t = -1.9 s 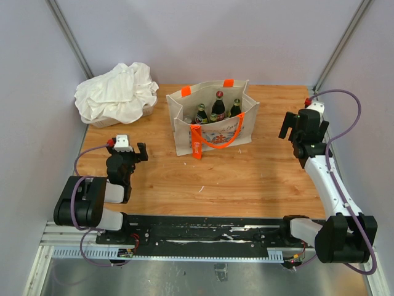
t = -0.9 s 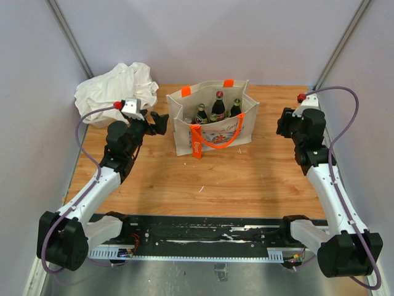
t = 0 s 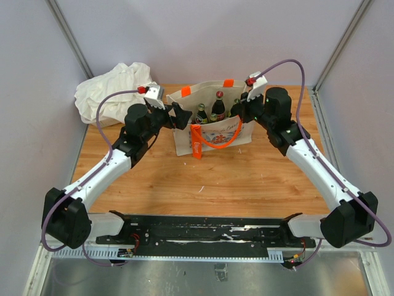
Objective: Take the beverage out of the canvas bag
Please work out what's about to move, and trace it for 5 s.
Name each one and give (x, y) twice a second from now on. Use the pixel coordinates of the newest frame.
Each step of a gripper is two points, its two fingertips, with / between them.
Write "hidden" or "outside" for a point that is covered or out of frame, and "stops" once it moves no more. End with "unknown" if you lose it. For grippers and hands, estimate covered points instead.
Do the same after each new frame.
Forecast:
robot's left gripper: (173, 107)/(191, 111) (175, 115)/(194, 118) (180, 136)/(195, 139) (185, 147)/(190, 148) (187, 150)/(190, 151) (190, 151)/(193, 152) (191, 152)/(194, 152) (191, 151)/(194, 151) (193, 149)/(196, 150) stops
robot's right gripper: (233, 106)/(233, 106) (223, 121)/(223, 121) (227, 138)/(227, 138) (224, 146)/(224, 146) (223, 146)/(225, 145) (220, 128)/(232, 122) (226, 111)/(227, 110) (220, 111)/(220, 111) (231, 121)/(238, 119) (224, 124)/(239, 120) (227, 122)/(238, 118)

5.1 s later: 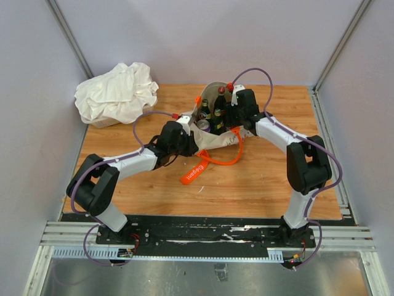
red cola can: (231, 125) (232, 123) (235, 116) (251, 115) (264, 145) (268, 158) stops
robot's right gripper: (228, 120)/(237, 118) (229, 119)/(240, 116) (231, 109)/(243, 104) (247, 107)/(262, 101) (257, 144)/(271, 141) (263, 150)/(277, 151) (263, 148)/(276, 150) (264, 134)/(284, 137) (245, 122)/(263, 119) (219, 111)/(232, 105) (212, 111)/(225, 106)

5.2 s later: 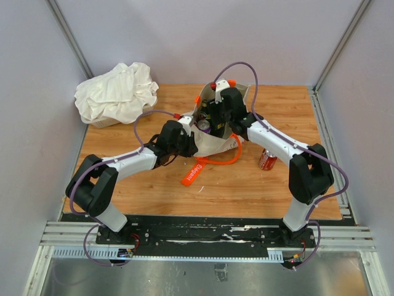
green glass bottle: (218, 125) (218, 125) (218, 125) (221, 108) (228, 89) (257, 101) (280, 119) (274, 129) stops
robot's right gripper: (212, 114)/(223, 109) (215, 112)/(220, 111) (214, 112)/(219, 110) (213, 109)/(218, 106) (228, 70)/(235, 67) (283, 71)/(291, 70) (281, 101)/(288, 101) (276, 115)/(282, 115) (270, 116)/(287, 116) (263, 94)/(278, 93) (228, 79)/(237, 76)

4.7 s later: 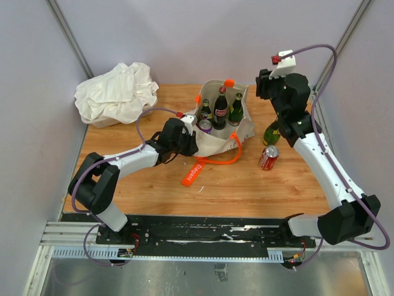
cola bottle with red cap: (220, 110) (220, 110) (220, 110) (220, 110) (220, 110) (221, 94) (253, 70) (303, 103) (300, 132) (294, 138) (292, 138)
robot's right gripper: (256, 78)/(266, 76) (220, 89)/(232, 84) (214, 92)/(227, 87) (214, 96)/(225, 93) (217, 92)/(222, 90) (216, 84)/(221, 82) (240, 51)/(247, 48) (318, 70)/(326, 70) (307, 111)/(314, 112) (300, 116)/(306, 117) (298, 119)/(305, 121)

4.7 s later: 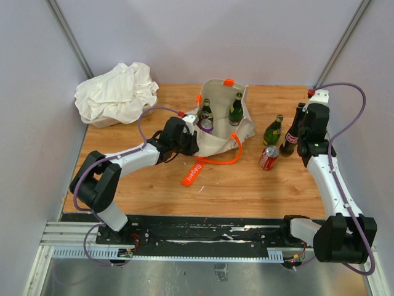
robot's right gripper: (299, 116)/(305, 117) (294, 114)/(314, 119) (282, 90)/(299, 92) (228, 85)/(239, 82) (217, 100)/(230, 96) (221, 105)/(237, 101) (228, 97)/(246, 95) (230, 95)/(244, 95) (234, 97)/(244, 97) (234, 97)/(240, 96) (228, 94)/(233, 93)

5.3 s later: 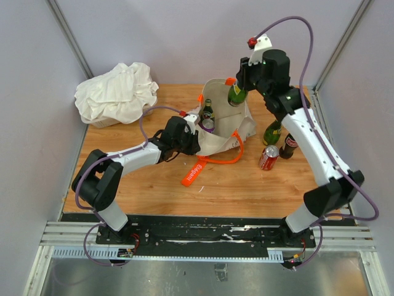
green glass bottle: (238, 91) (268, 104) (266, 122) (257, 130) (256, 137) (253, 143) stops
robot's right gripper: (239, 75)/(245, 73) (275, 84)/(283, 82) (263, 114)/(270, 113) (256, 114)/(263, 113) (254, 125)/(260, 124) (254, 132)/(260, 131) (250, 125)/(272, 123) (223, 96)/(241, 91) (204, 123)/(223, 120) (198, 124)/(216, 122) (193, 129)/(210, 126)

